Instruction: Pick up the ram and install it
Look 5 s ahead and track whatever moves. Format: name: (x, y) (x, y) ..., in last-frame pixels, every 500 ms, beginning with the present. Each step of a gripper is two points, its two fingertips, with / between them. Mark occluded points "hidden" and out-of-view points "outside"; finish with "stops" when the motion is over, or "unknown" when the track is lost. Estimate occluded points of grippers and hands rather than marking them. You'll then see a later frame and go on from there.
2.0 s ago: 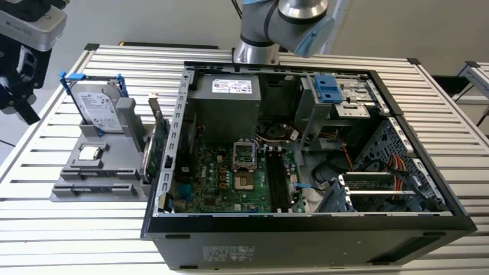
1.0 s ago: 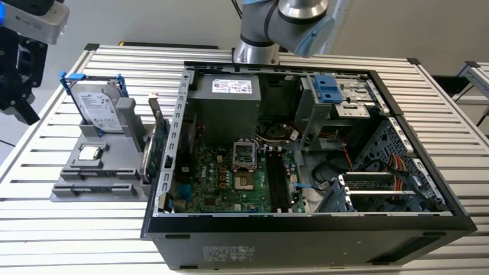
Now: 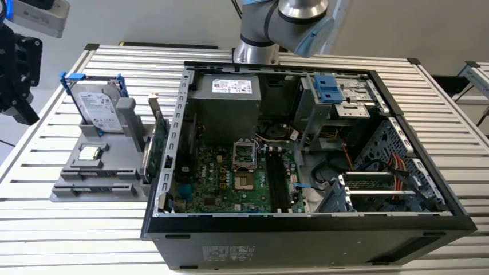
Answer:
gripper: (29, 121)/(29, 121) (29, 121)/(29, 121) (29, 122)/(29, 122) (28, 122)/(28, 122) (28, 122)/(28, 122) (28, 123)/(28, 123) (28, 123)/(28, 123) (28, 123)/(28, 123) (28, 123)/(28, 123) (32, 94)/(11, 141) (32, 94)/(11, 141)

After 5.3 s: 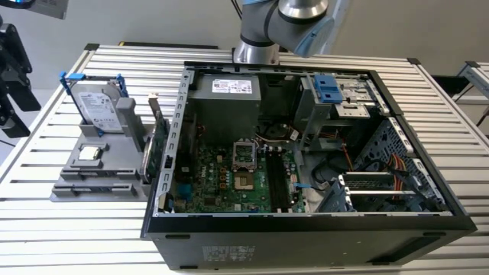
gripper: (32, 94)/(11, 141) (32, 94)/(11, 141) (34, 95)/(11, 142) (37, 95)/(12, 142) (39, 97)/(15, 143) (41, 98)/(18, 144) (43, 99)/(20, 145) (46, 100)/(22, 146) (48, 102)/(24, 147) (49, 104)/(25, 149) (50, 106)/(27, 151)

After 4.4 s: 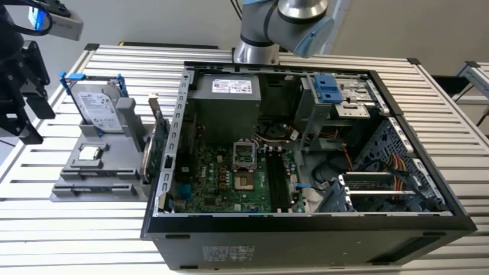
gripper: (49, 103)/(25, 149) (50, 105)/(27, 150) (51, 107)/(28, 152) (52, 109)/(30, 154) (54, 110)/(31, 155) (55, 111)/(32, 156) (56, 113)/(33, 158) (56, 113)/(34, 158) (56, 114)/(34, 159) (58, 115)/(36, 160) (59, 117)/(37, 161)

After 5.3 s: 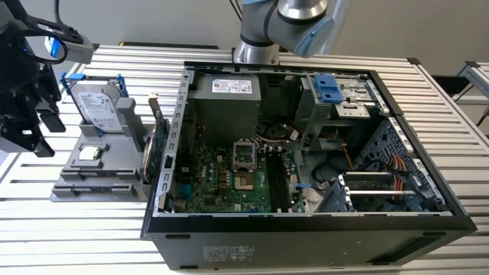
gripper: (60, 118)/(39, 162) (61, 119)/(41, 164) (63, 121)/(42, 165) (64, 122)/(44, 166) (65, 123)/(46, 167) (66, 125)/(47, 168) (68, 126)/(49, 170) (70, 127)/(51, 171) (72, 129)/(54, 172) (74, 131)/(57, 174) (76, 132)/(58, 175)

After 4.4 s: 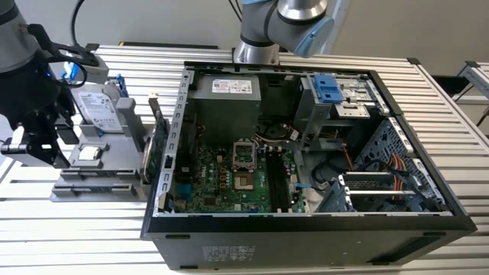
gripper: (74, 131)/(56, 174) (75, 132)/(58, 175) (77, 133)/(60, 176) (78, 135)/(61, 178) (79, 136)/(63, 179) (80, 138)/(64, 180) (82, 139)/(65, 182) (83, 141)/(67, 183) (85, 142)/(69, 184) (86, 144)/(71, 186) (88, 146)/(73, 187)

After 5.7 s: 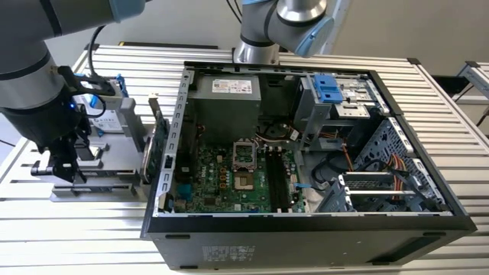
gripper: (89, 148)/(75, 189) (90, 149)/(76, 190) (91, 150)/(77, 192) (92, 152)/(78, 193) (93, 153)/(79, 194) (94, 154)/(80, 195) (94, 155)/(81, 196) (95, 156)/(82, 197) (96, 157)/(83, 198) stops

